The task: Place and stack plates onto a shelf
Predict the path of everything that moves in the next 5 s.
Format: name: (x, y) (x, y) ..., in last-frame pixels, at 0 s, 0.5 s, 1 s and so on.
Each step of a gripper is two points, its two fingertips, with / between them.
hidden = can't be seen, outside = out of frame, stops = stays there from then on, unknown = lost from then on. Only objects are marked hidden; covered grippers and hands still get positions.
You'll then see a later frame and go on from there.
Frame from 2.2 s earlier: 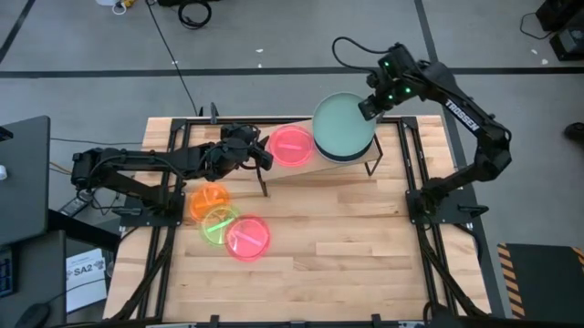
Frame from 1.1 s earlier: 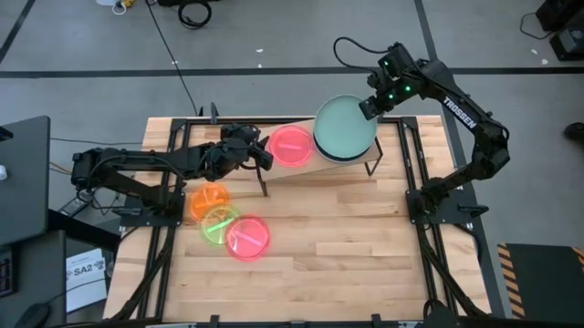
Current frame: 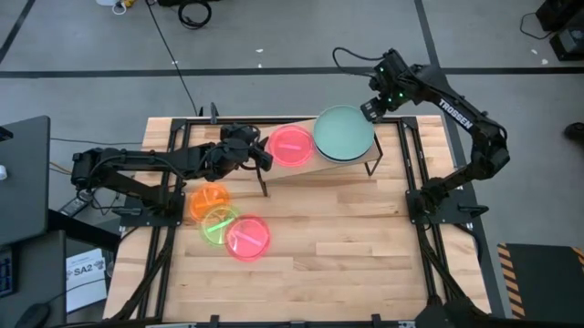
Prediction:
robot's left gripper: (260, 132)/(268, 137) (259, 148)/(265, 154) (245, 182)/(249, 189) (241, 189)/(245, 196) (245, 204)/(247, 212) (246, 210)/(248, 219) (245, 210)/(247, 218) (245, 213)/(246, 216) (246, 214)/(246, 215) (245, 216)/(246, 217) (247, 220)/(247, 220)

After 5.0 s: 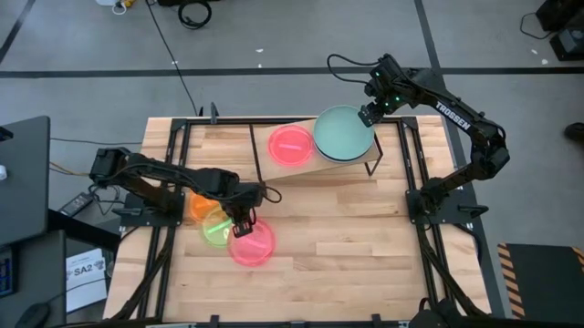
translucent pink plate: (251, 242) (262, 239) (281, 220) (289, 178) (290, 156) (290, 137) (287, 143) (285, 146) stops
robot's left gripper: (247, 220)/(247, 220) (257, 216)/(257, 216) (274, 196)/(274, 197) (279, 159)/(279, 159) (268, 120)/(269, 120) (271, 116)/(271, 116) (272, 128)/(272, 128) (269, 129)/(270, 130) (268, 128)/(270, 129) (269, 127)/(270, 128) (272, 124)/(273, 125)
robot's right gripper: (369, 114)/(376, 110) (369, 114)/(376, 110) (369, 114)/(375, 110) (369, 114)/(376, 110) (369, 114)/(376, 110) (369, 114)/(375, 110) (369, 114)/(375, 110) (369, 114)/(375, 110) (369, 114)/(375, 110) (366, 109)/(372, 104) (360, 125)/(364, 117)

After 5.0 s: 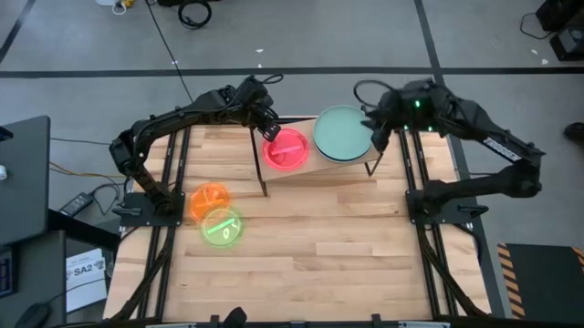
translucent green plate: (221, 227) (221, 227) (221, 227) (221, 227) (221, 227) (221, 227) (221, 227) (222, 227) (224, 227) (225, 227) (236, 226)
robot's left gripper: (272, 124)/(273, 125) (273, 122)/(275, 123) (271, 122)/(272, 123) (250, 154)/(251, 156) (207, 182)/(208, 183) (204, 204)/(208, 207) (205, 203)/(212, 208) (210, 205)/(217, 209) (212, 208)/(216, 211) (213, 209)/(214, 210) (216, 211)/(216, 211)
robot's right gripper: (361, 122)/(365, 115) (343, 164)/(344, 156) (333, 183)/(333, 175) stops

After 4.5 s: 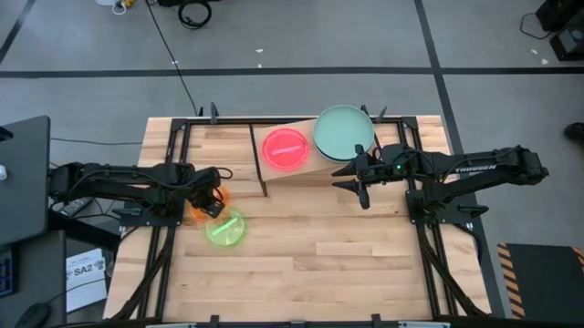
translucent green plate: (225, 227) (236, 226) (257, 215) (274, 187) (274, 148) (262, 128) (261, 125) stops
robot's left gripper: (213, 209)/(214, 210) (216, 211)/(216, 211) (243, 203)/(243, 203) (260, 180)/(260, 180) (252, 140)/(252, 140) (241, 125)/(241, 125) stops
robot's right gripper: (332, 184)/(332, 176) (332, 184)/(332, 176) (332, 184)/(332, 176) (330, 177)/(331, 169) (329, 158)/(331, 150) (313, 145)/(316, 136) (288, 135)/(292, 127) (281, 125)/(286, 119) (283, 122)/(285, 120) stops

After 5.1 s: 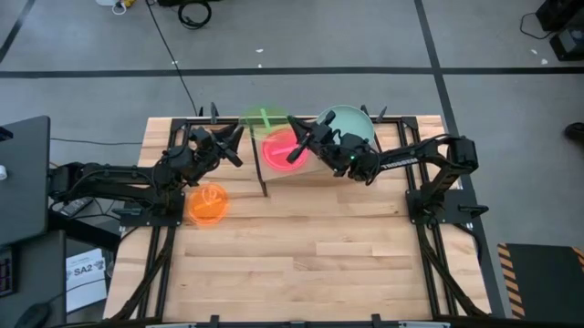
translucent green plate: (265, 121) (277, 117) (290, 112) (288, 124) (283, 137) (286, 141) (286, 141) (286, 142) (285, 148) stops
robot's right gripper: (288, 116)/(288, 116) (304, 100)/(304, 100) (313, 99)/(313, 99) (298, 106)/(298, 106) (293, 117)/(294, 117) (295, 123)/(295, 123) (295, 123)/(295, 122) (295, 123)/(296, 122) stops

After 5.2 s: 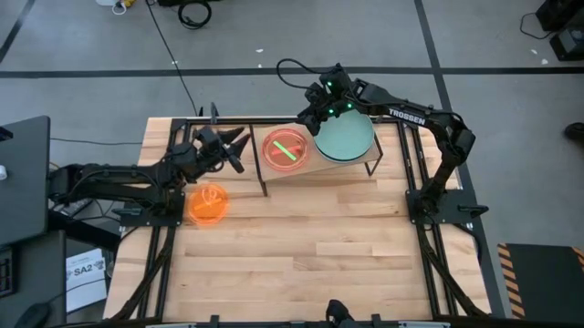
robot's left gripper: (245, 128)/(250, 135) (247, 127)/(253, 134) (222, 135)/(228, 142) (212, 147)/(218, 153) (219, 157)/(222, 164) (220, 161)/(223, 168) (215, 169)/(218, 175) (213, 182)/(215, 188) stops

